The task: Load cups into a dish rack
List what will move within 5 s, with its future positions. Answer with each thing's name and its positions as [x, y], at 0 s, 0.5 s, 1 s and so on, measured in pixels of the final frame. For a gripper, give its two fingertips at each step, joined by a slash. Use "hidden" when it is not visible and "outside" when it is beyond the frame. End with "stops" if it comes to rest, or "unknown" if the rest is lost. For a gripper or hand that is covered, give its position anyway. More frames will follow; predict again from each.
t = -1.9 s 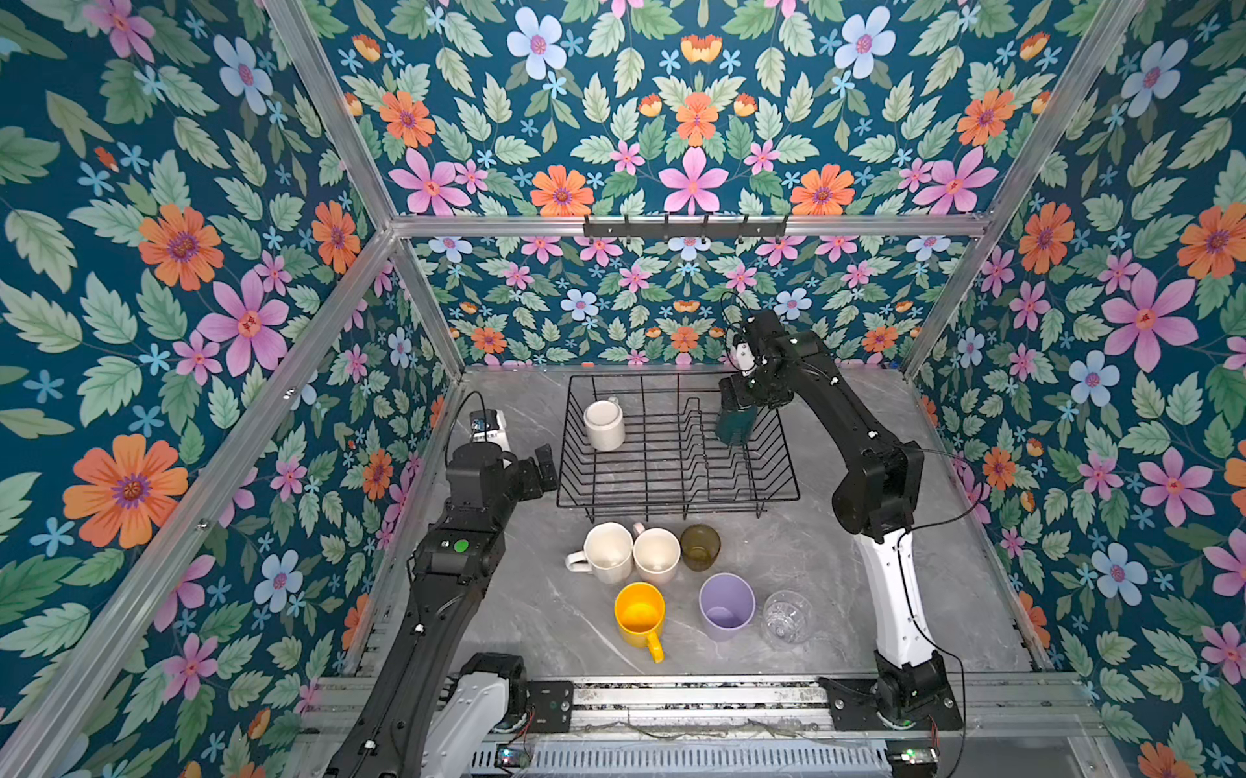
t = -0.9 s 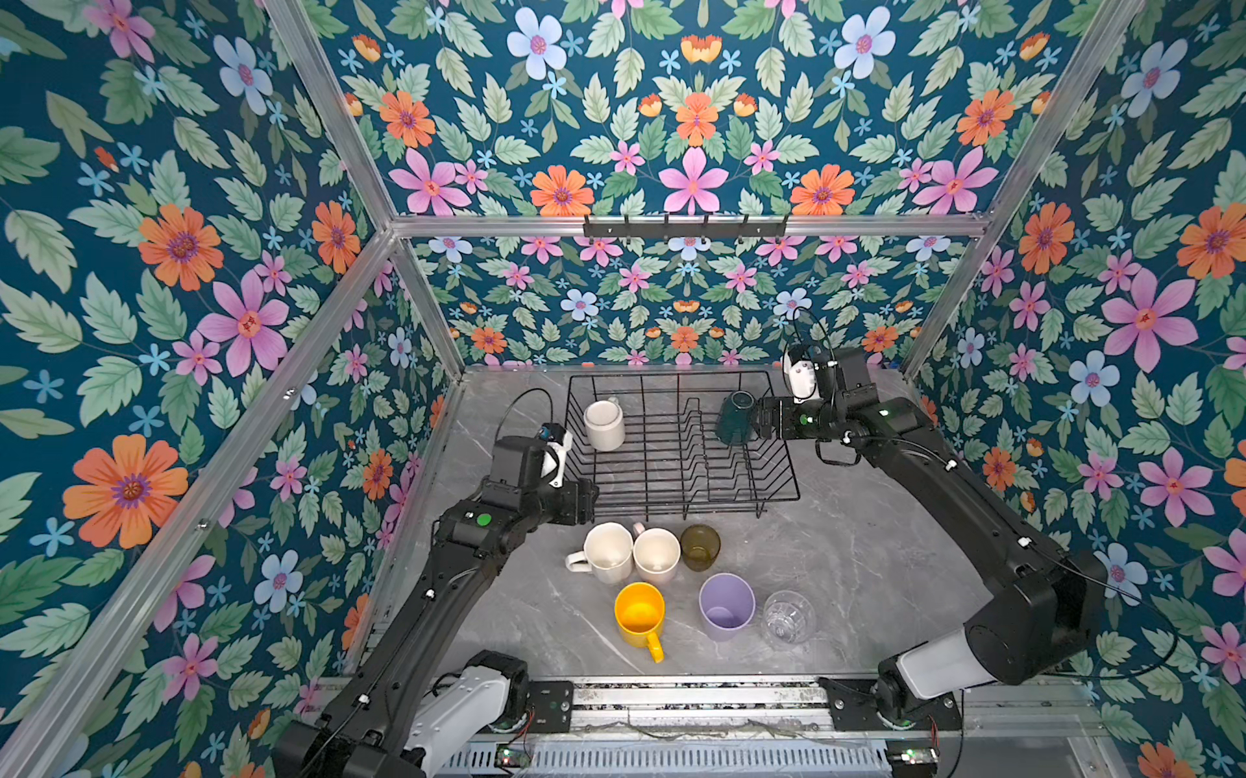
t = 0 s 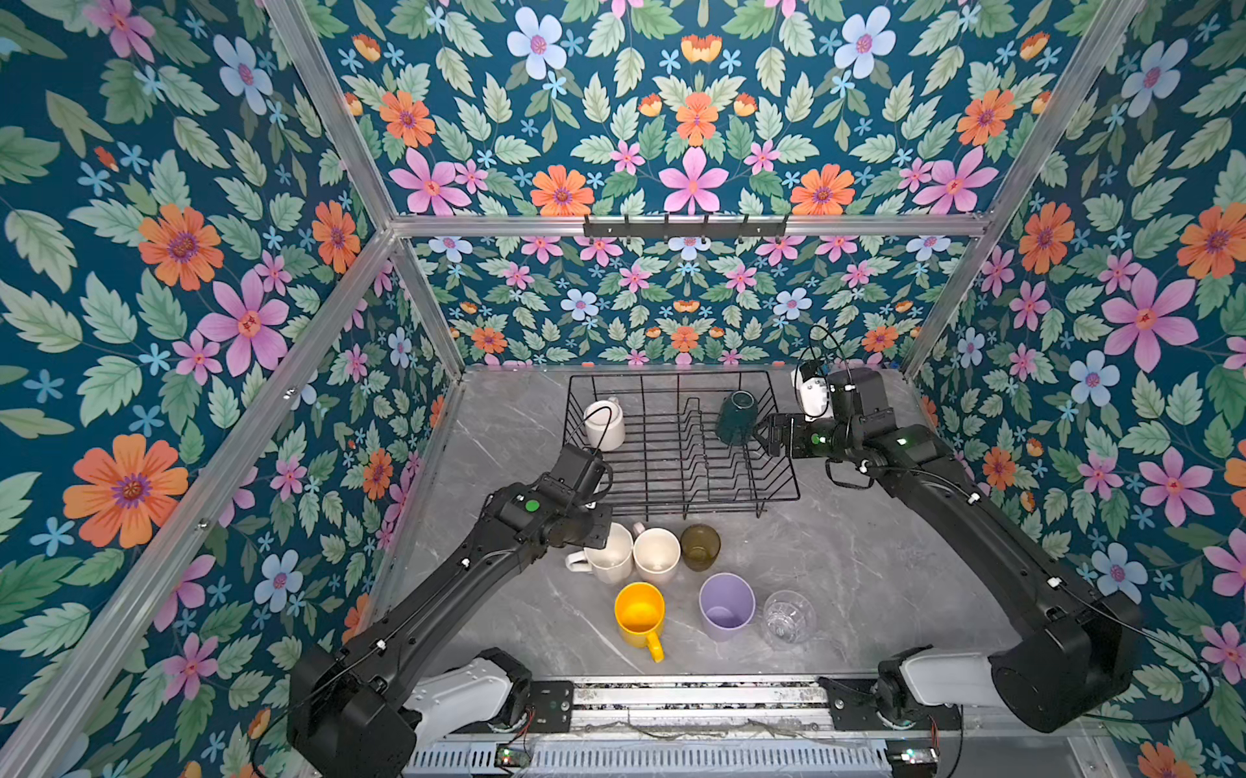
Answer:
large white mug: [605, 552] [605, 552] [605, 552] [609, 552] [612, 551] [604, 539] [596, 509] [637, 469] [672, 444] [689, 442] [694, 443]
robot's left gripper: [585, 524]/[608, 528] [583, 535]/[606, 539] [585, 539]/[607, 543] [592, 543]/[605, 545] [594, 546]/[597, 546] [587, 541]/[589, 541] [571, 499]/[574, 500] [615, 452]/[617, 452] [651, 434]/[652, 434] [665, 432]/[666, 432] [673, 436]/[673, 436]
robot's right gripper: [753, 431]/[794, 431] [757, 434]/[798, 433] [761, 437]/[803, 436] [761, 439]/[803, 438] [759, 439]/[800, 438] [756, 440]/[796, 438] [747, 439]/[784, 437] [747, 432]/[772, 428] [743, 428]/[750, 415] [738, 431]/[739, 411] [712, 443]/[709, 418]

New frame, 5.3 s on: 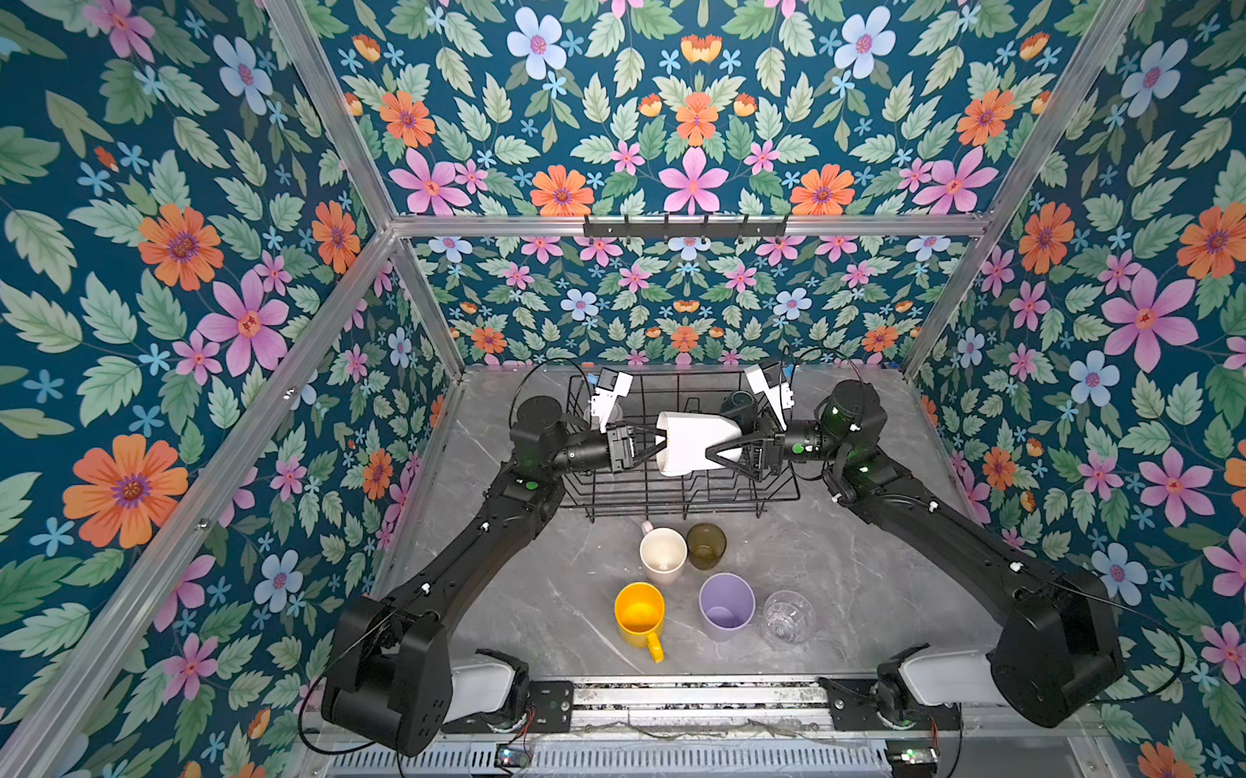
large white mug: [697, 443] [699, 445] [699, 445] [699, 445] [700, 439] [718, 429] [756, 429] [780, 436] [777, 438] [766, 443] [757, 453]
robot's left gripper: [674, 435]/[674, 435] [675, 436]/[676, 437] [675, 436]/[676, 436] [676, 436]/[677, 437] [677, 435]/[677, 435] [669, 427]/[677, 432] [631, 414]/[661, 419] [563, 420]/[609, 418] [537, 426]/[588, 422] [529, 428]/[581, 423] [524, 432]/[578, 426]
robot's right gripper: [707, 450]/[703, 425] [699, 456]/[695, 431] [693, 455]/[689, 432] [695, 456]/[689, 436] [695, 451]/[690, 433] [704, 436]/[704, 422] [749, 434]/[767, 421] [771, 443]/[806, 435] [765, 442]/[801, 430] [749, 449]/[781, 432] [743, 458]/[773, 440]

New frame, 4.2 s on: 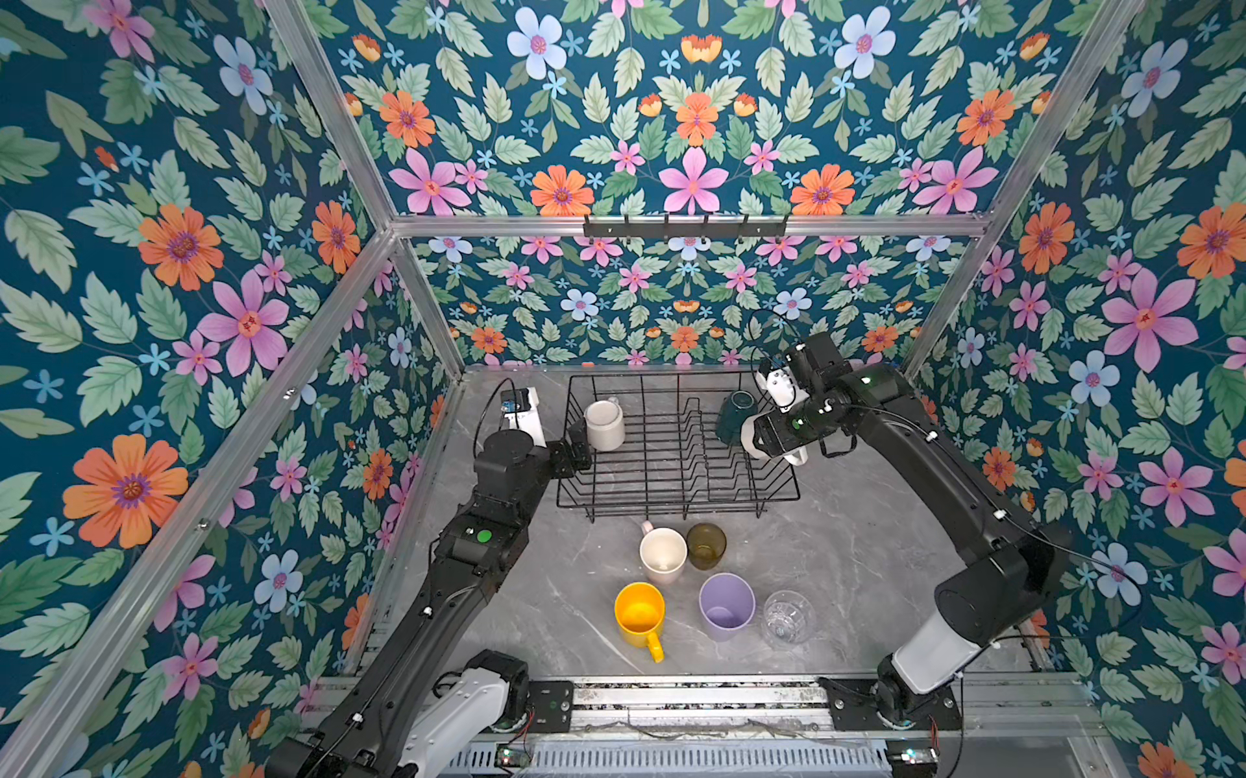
large white mug: [771, 438] [763, 447] [754, 457] [746, 467] stops
robot's left gripper: [532, 426]/[584, 422] [527, 430]/[579, 425] [524, 433]/[577, 428] [521, 435]/[575, 429] [521, 435]/[575, 430] [520, 438]/[574, 432] [520, 437]/[574, 431] [516, 442]/[570, 435] [513, 457]/[566, 451] [536, 492]/[583, 490] [577, 540]/[610, 537]
robot's right gripper: [757, 443]/[792, 429] [747, 452]/[778, 435] [740, 460]/[769, 442] [733, 470]/[762, 452] [732, 476]/[760, 458] [731, 476]/[760, 459] [730, 477]/[759, 460] [726, 471]/[759, 453] [727, 444]/[764, 429] [736, 429]/[779, 420] [737, 432]/[780, 425]

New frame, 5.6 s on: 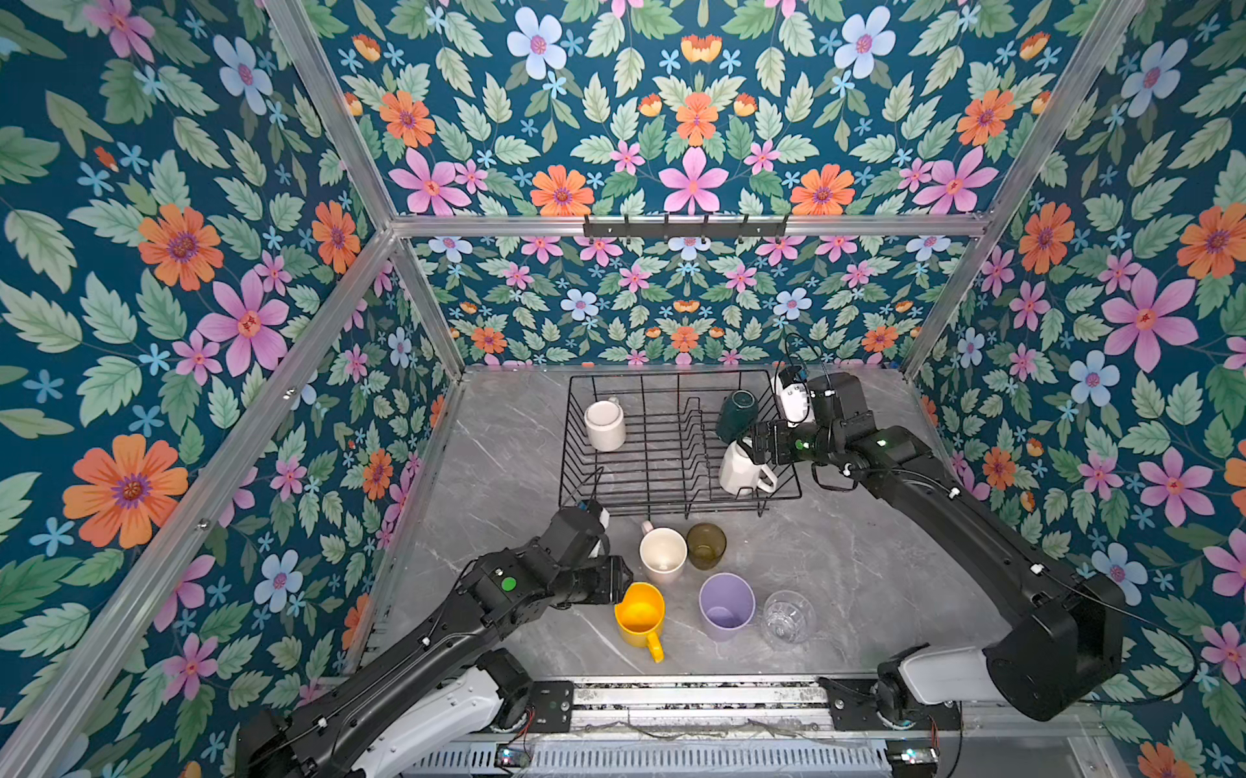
yellow mug: [641, 617] [641, 617] [642, 617] [642, 602] [629, 552] [628, 512] [651, 474] [671, 472] stops
robot's left gripper: [606, 580]/[633, 580] [615, 604]/[639, 606] [619, 610]/[631, 610] [617, 609]/[620, 609] [599, 542]/[602, 542] [603, 506]/[606, 507] [615, 458]/[618, 459] [652, 456]/[654, 457] [658, 449]/[660, 451] stops
robot's right gripper: [739, 439]/[781, 433] [739, 440]/[782, 434] [740, 441]/[782, 435] [738, 444]/[780, 438] [735, 435]/[772, 427] [723, 435]/[744, 423] [722, 433]/[730, 422] [716, 430]/[717, 421] [703, 443]/[702, 434] [691, 457]/[688, 448] [683, 457]/[681, 449]

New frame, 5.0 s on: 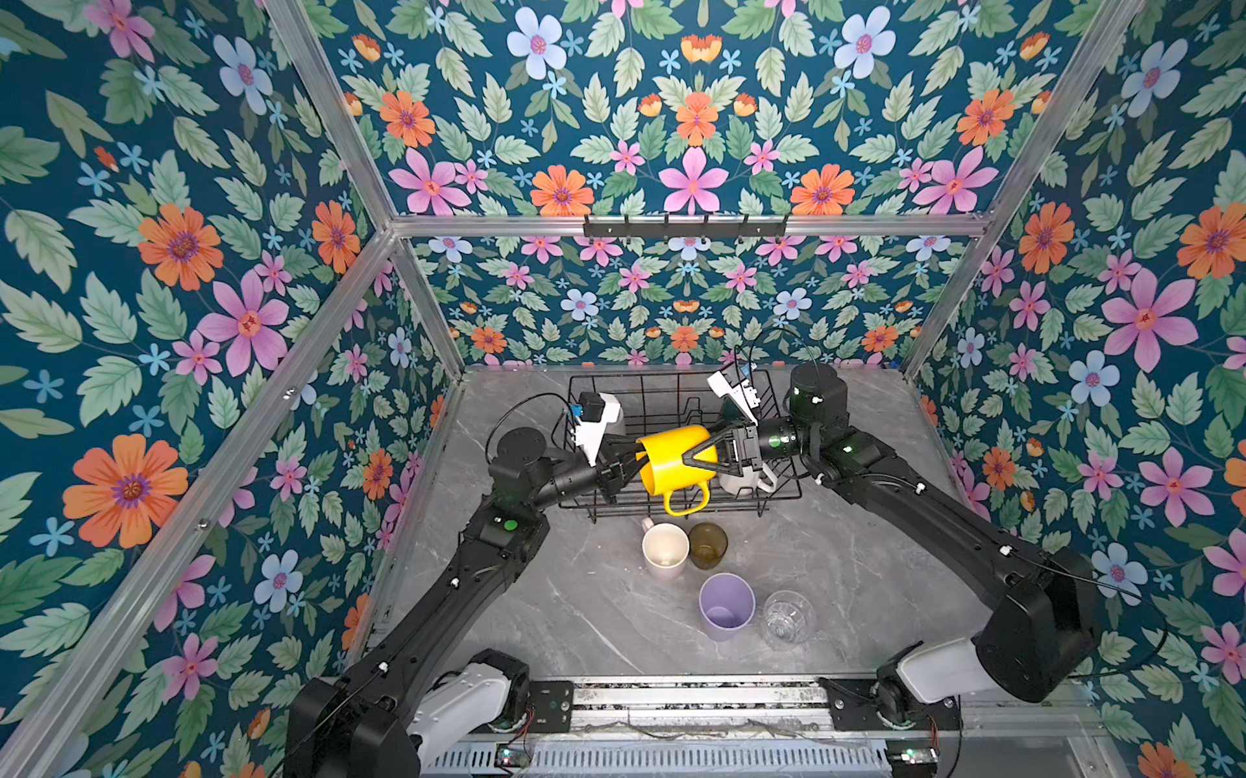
yellow mug: [677, 465] [675, 465] [674, 463] [674, 460] [676, 458] [685, 451] [699, 439] [712, 426] [715, 415] stops
robot's left gripper: [659, 443]/[661, 445] [660, 444]/[661, 446] [661, 443]/[662, 445] [659, 441]/[660, 443] [654, 433]/[658, 437] [645, 419]/[660, 435] [623, 415]/[654, 436] [552, 420]/[600, 420] [528, 438]/[578, 433] [519, 444]/[571, 438] [516, 447]/[568, 440]
robot's right gripper: [683, 457]/[681, 449] [676, 460]/[673, 452] [676, 460]/[673, 452] [676, 458]/[675, 450] [676, 451]/[678, 443] [683, 445]/[689, 440] [712, 433]/[721, 427] [716, 423]/[741, 417] [703, 411]/[735, 403] [695, 405]/[729, 394] [693, 408]/[726, 394]

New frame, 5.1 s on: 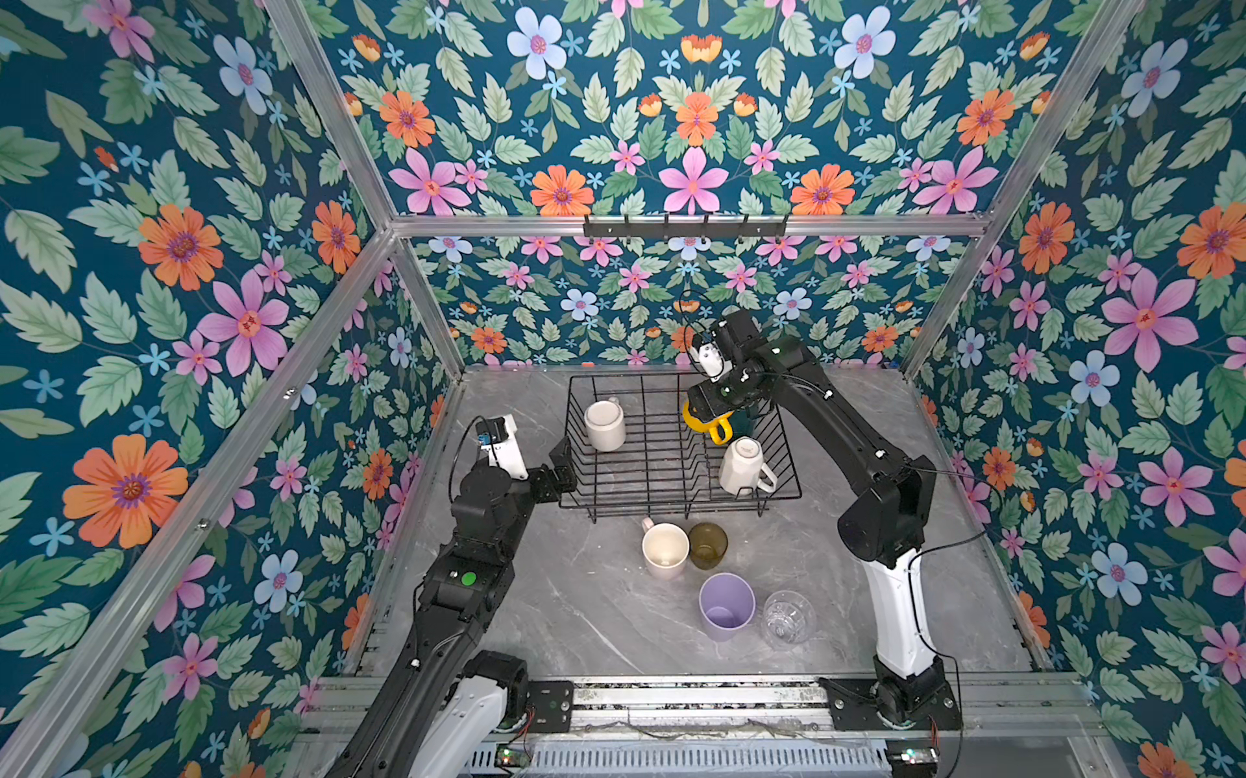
robot's right gripper: [693, 410]/[726, 395] [693, 416]/[724, 400] [692, 421]/[722, 404] [688, 424]/[717, 408] stops

